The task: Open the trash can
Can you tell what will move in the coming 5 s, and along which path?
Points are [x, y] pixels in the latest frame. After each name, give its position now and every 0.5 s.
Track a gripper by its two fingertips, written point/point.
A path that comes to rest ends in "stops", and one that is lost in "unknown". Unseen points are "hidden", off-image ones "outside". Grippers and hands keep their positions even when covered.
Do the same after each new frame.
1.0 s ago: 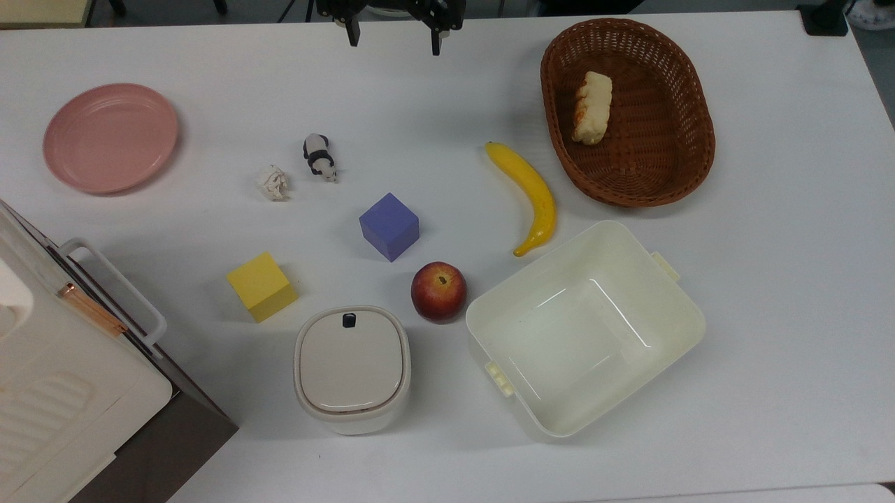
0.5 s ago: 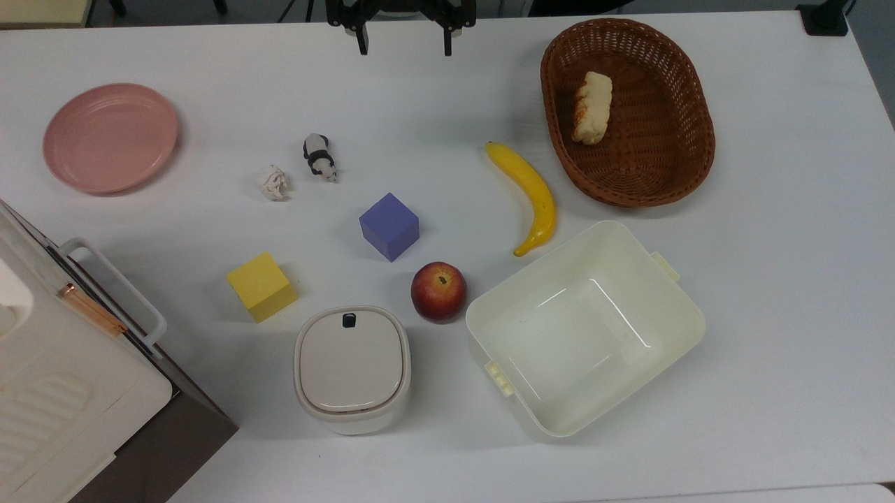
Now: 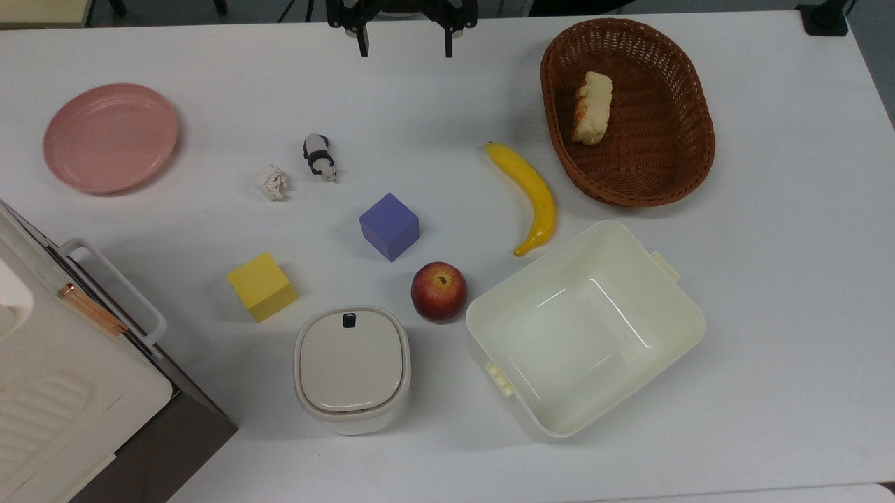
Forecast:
gripper: [370, 53]/[446, 54] [354, 52]/[432, 50] [345, 49]/[422, 47] [346, 49]/[423, 47] [346, 49]/[424, 47] [362, 64]/[409, 64] [382, 85]/[390, 85] [377, 164]/[385, 165] [353, 259]/[358, 259] [332, 295]/[336, 295] [339, 305]/[342, 306]

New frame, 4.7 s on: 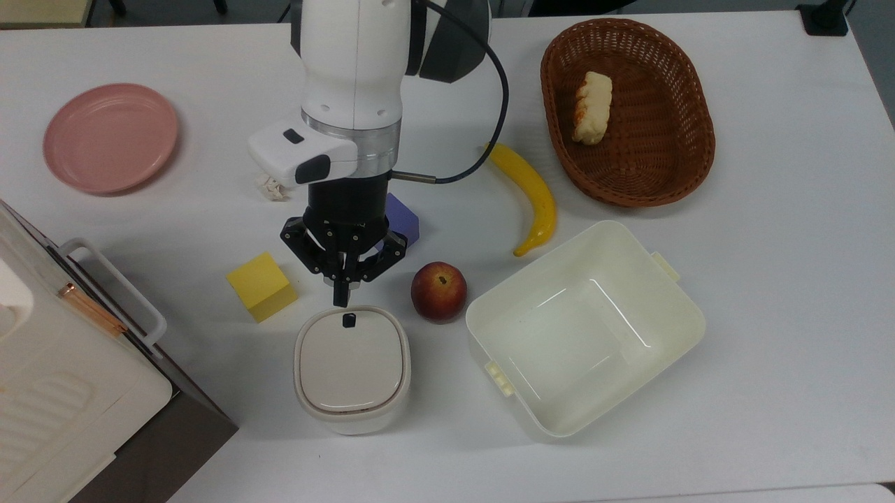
gripper: [339, 302]/[342, 303] [337, 309]/[340, 310] [346, 323]/[350, 323] [342, 323]/[345, 324] [340, 324]/[343, 325] [339, 326]/[342, 327] [339, 327]/[340, 327] [338, 328]/[339, 328] [339, 312]/[340, 313] [355, 224]/[357, 225] [377, 81]/[414, 85]

